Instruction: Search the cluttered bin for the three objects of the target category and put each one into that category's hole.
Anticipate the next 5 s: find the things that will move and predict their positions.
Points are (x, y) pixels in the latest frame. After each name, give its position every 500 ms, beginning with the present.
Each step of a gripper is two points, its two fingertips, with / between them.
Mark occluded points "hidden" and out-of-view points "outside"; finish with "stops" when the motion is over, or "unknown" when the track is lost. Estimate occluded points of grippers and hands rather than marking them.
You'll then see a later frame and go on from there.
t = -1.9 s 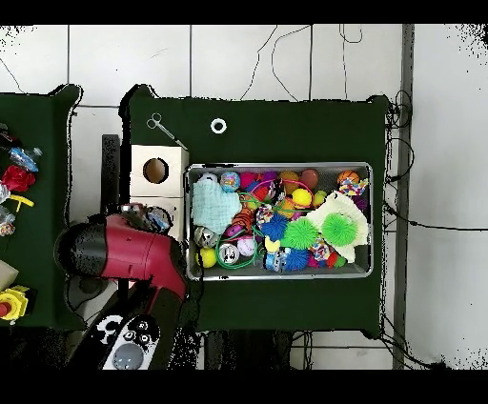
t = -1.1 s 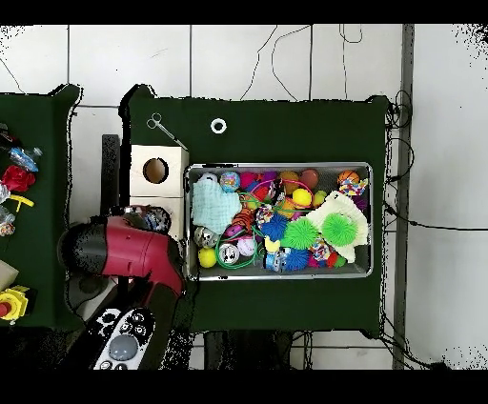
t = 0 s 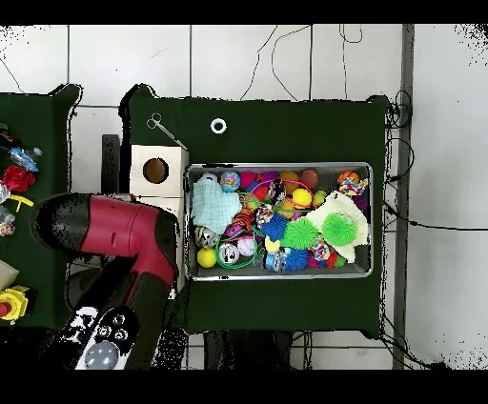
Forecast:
gripper: (144, 210)/(146, 227) (143, 209)/(145, 226) (175, 213)/(176, 231) (237, 249)/(239, 265) (268, 284)/(276, 299) (280, 299)/(291, 312) (283, 298)/(294, 309) (276, 290)/(288, 300) (272, 284)/(284, 293) (282, 276)/(294, 284) (282, 275)/(294, 283)

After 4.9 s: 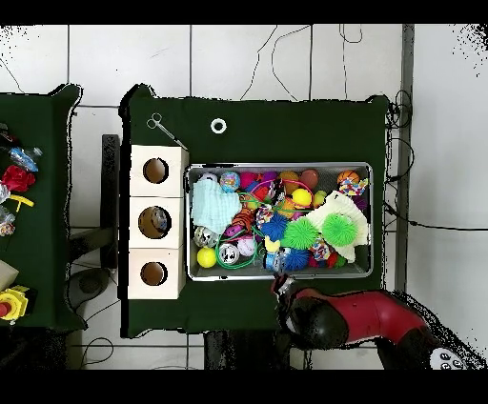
gripper: (282, 276)/(294, 284) (285, 264)/(297, 272) (290, 251)/(301, 260) (281, 243)/(293, 252) (278, 244)/(289, 253) (280, 251)/(291, 260) (274, 263)/(286, 272) (275, 263)/(286, 272) (278, 264)/(282, 268) (278, 264)/(283, 267) (285, 271)/(289, 275)

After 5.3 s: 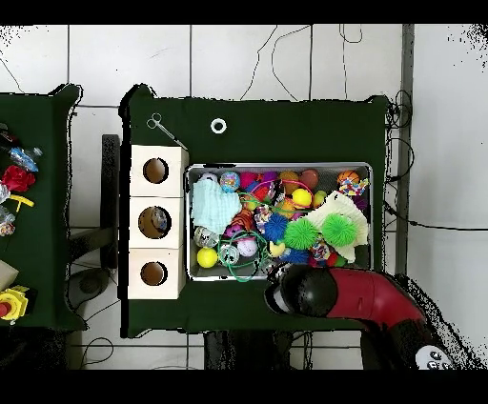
green cord: (248, 241) (248, 243) (249, 248) (253, 250) (256, 247) (254, 242) stops
gripper: (288, 278)/(292, 283) (279, 282)/(283, 287) (274, 300)/(277, 302) (290, 299)/(290, 299) (314, 293)/(315, 293) (340, 301)/(340, 301) (344, 298)/(344, 298) (319, 249)/(320, 250) (273, 225)/(273, 225) (223, 231)/(223, 231) (218, 226)/(218, 227)

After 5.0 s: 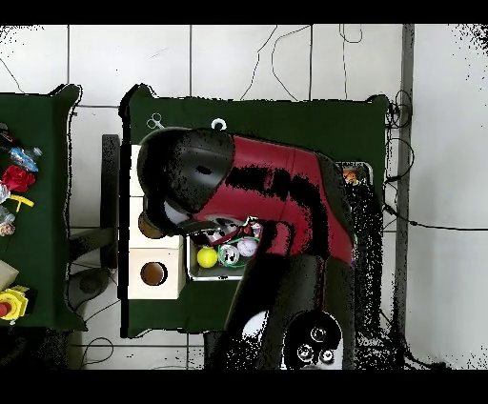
gripper: (218, 226)/(218, 226) (229, 221)/(229, 221) (217, 218)/(217, 218) (193, 207)/(193, 207) (182, 202)/(182, 203) (157, 209)/(157, 210) (146, 214)/(146, 215) (156, 219)/(156, 219) (165, 226)/(165, 226) (165, 231)/(165, 231) (168, 234)/(168, 234)

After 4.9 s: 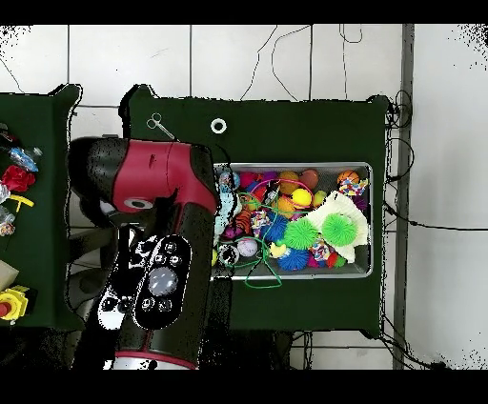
gripper: (168, 234)/(168, 234) (171, 237)/(171, 237) (168, 234)/(168, 234) (162, 227)/(162, 227) (160, 220)/(164, 234) (156, 212)/(160, 228) (168, 205)/(172, 223) (233, 191)/(236, 209) (258, 221)/(261, 238) (263, 245)/(266, 261) (267, 240)/(272, 256)

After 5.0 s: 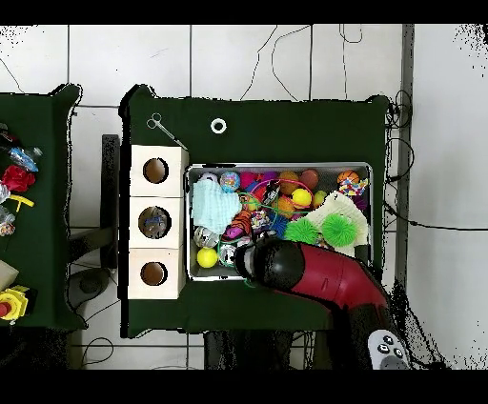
gripper: (268, 241)/(272, 257) (261, 230)/(266, 245) (254, 214)/(260, 228) (240, 197)/(247, 212) (221, 193)/(228, 207) (216, 200)/(224, 213) (212, 204)/(219, 217) (211, 211)/(218, 224) (214, 219)/(216, 221) (217, 219)/(217, 219) (229, 220)/(229, 220)

